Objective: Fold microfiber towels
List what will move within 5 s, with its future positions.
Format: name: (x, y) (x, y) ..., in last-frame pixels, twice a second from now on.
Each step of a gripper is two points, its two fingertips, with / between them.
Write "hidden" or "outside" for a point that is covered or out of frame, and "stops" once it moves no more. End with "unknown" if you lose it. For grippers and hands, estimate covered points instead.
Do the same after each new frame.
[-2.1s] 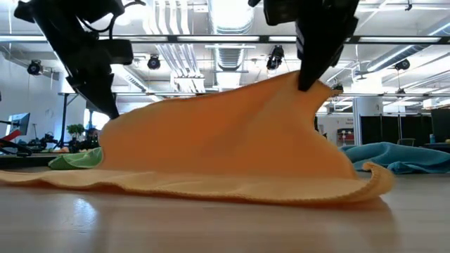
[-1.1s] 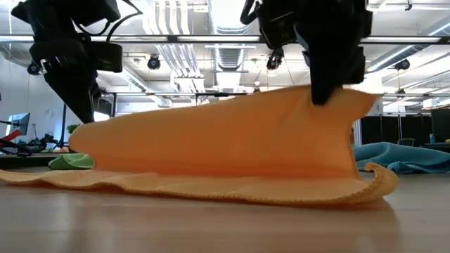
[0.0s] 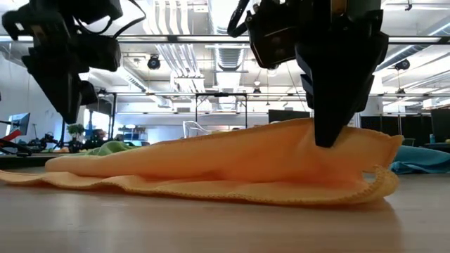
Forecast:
orange microfiber towel: (236, 169) (236, 169) (214, 181) (214, 181) (214, 181) (220, 182) (224, 184) (217, 186) (217, 186) (217, 186) (202, 187)
robot's left gripper: (72, 121)/(66, 114) (109, 134)/(105, 127) (97, 165)/(93, 161) (38, 141)/(29, 131) (92, 148)/(89, 145) (94, 171)/(92, 170) (133, 171)/(134, 172) (146, 155)/(148, 156) (157, 123)/(157, 119) (159, 147)/(160, 143) (141, 181)/(139, 179)
robot's right gripper: (324, 146)/(324, 146) (322, 142)/(322, 143) (339, 127)/(335, 139) (339, 128)/(335, 142) (306, 112)/(307, 120) (297, 146)/(301, 149) (319, 185)/(323, 187) (285, 159)/(290, 167) (287, 119)/(291, 126) (290, 86)/(293, 94) (296, 88)/(297, 96)

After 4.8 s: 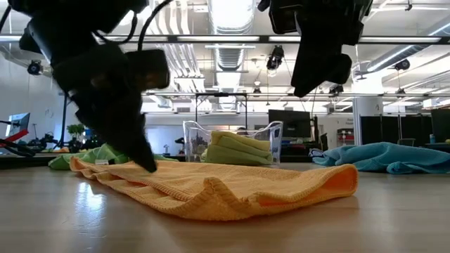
orange microfiber towel: (217, 186) (179, 188) (170, 186) (162, 186) (161, 187) (158, 193) stops
robot's left gripper: (153, 168)/(153, 166) (115, 181)/(108, 182) (142, 148)/(139, 150) (131, 153)/(135, 157) (143, 169)/(147, 172) (201, 165)/(203, 167) (190, 127)/(190, 127) (145, 79)/(133, 74) outside (61, 22)/outside (23, 81)/outside
robot's right gripper: (296, 88)/(298, 96) (297, 90)/(298, 97) (297, 91)/(298, 98) (297, 91)/(298, 98) (296, 92)/(297, 98) (297, 94)/(299, 101) (306, 93)/(306, 99) (324, 88)/(319, 96) (328, 70)/(317, 82) outside/(282, 12) outside

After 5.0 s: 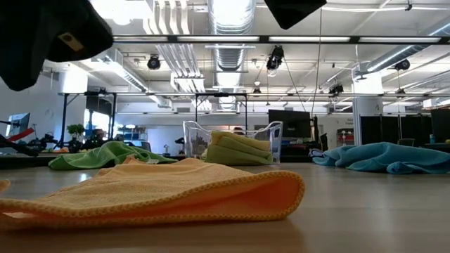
orange microfiber towel: (158, 193) (158, 193) (158, 193) (159, 189) (160, 183) (162, 177) (169, 102) (179, 98) (169, 120) (167, 144) (170, 157)
robot's left gripper: (23, 81)/outside (39, 156)/outside (69, 177)/outside (68, 196)/outside (79, 217)/(10, 245) (68, 215)/(67, 216) (14, 49)/(14, 48) outside (122, 36)/(122, 36) (145, 89)/(145, 89) (148, 117)/(148, 117)
robot's right gripper: outside (313, 19)/(276, 46) (304, 100)/(265, 113) (277, 191)/(242, 185) (285, 213)/(262, 205) (259, 179)/(259, 179) outside outside (236, 33)/(236, 33) (229, 85)/(229, 85) (235, 118)/(235, 118)

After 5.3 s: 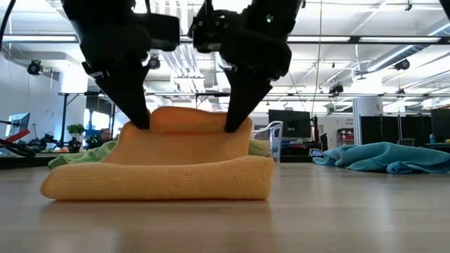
orange microfiber towel: (169, 164) (171, 165) (174, 167) (172, 172) (171, 174) (171, 175) stops
robot's left gripper: (146, 129)/(146, 129) (153, 130)/(154, 131) (151, 133)/(152, 134) (131, 123)/(132, 123) (134, 101)/(134, 100) (117, 87)/(110, 85) (91, 72)/(78, 65) (54, 72)/(13, 49) (116, 104)/(75, 98) (123, 169)/(78, 185) (133, 185)/(103, 206)
robot's right gripper: (232, 131)/(232, 131) (234, 136)/(234, 136) (231, 137)/(231, 137) (228, 137)/(228, 136) (237, 126)/(237, 125) (296, 59)/(292, 64) (358, 37)/(348, 55) (365, 6)/(335, 45) (326, 43)/(285, 66) (289, 116)/(255, 119) (273, 183)/(251, 171)

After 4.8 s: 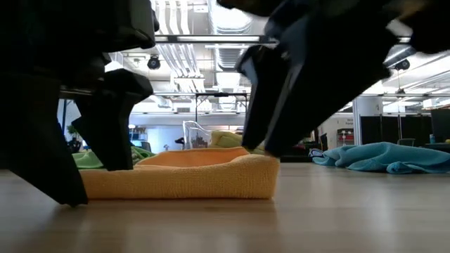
orange microfiber towel: (171, 175) (176, 176) (178, 165) (182, 137) (190, 108) (202, 99) (215, 91) (225, 90) (229, 100) (233, 110) (231, 124)
robot's left gripper: (127, 188)/(86, 211) (127, 191)/(114, 200) (124, 190)/(122, 191) (134, 124)/(132, 124) (157, 65)/(156, 64) (186, 68)/(186, 67) (207, 61)/(207, 61) (218, 60)/(218, 60) (223, 75)/(223, 75) (222, 86)/(222, 86) (218, 103)/(218, 103)
robot's right gripper: (272, 153)/(249, 147) (266, 197)/(251, 183) (255, 181)/(255, 181) (250, 88)/(250, 89) (230, 67)/(230, 67) (228, 58)/(229, 58) (232, 57)/(232, 58) (235, 54)/(235, 54) (239, 66)/(239, 66) (237, 82)/(237, 82) (239, 102)/(239, 102)

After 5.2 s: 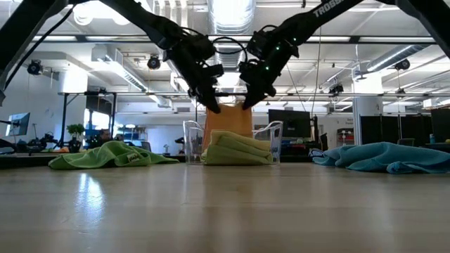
orange microfiber towel: (228, 131) (231, 132) (231, 135) (231, 138) stops
robot's left gripper: (217, 111)/(218, 111) (212, 114)/(212, 114) (212, 116)/(212, 115) (207, 124)/(207, 124) (209, 125)/(209, 125) (208, 126)/(209, 124) (207, 104)/(208, 102) (177, 101)/(178, 98) (128, 118)/(130, 114) (78, 135)/(81, 132) (61, 153)/(63, 153)
robot's right gripper: (243, 110)/(243, 110) (252, 113)/(252, 113) (257, 125)/(257, 125) (257, 125)/(257, 125) (258, 125)/(258, 126) (258, 125)/(258, 126) (257, 99)/(259, 103) (265, 91)/(267, 94) (263, 89)/(264, 93) (260, 88)/(261, 92) (255, 87)/(257, 90)

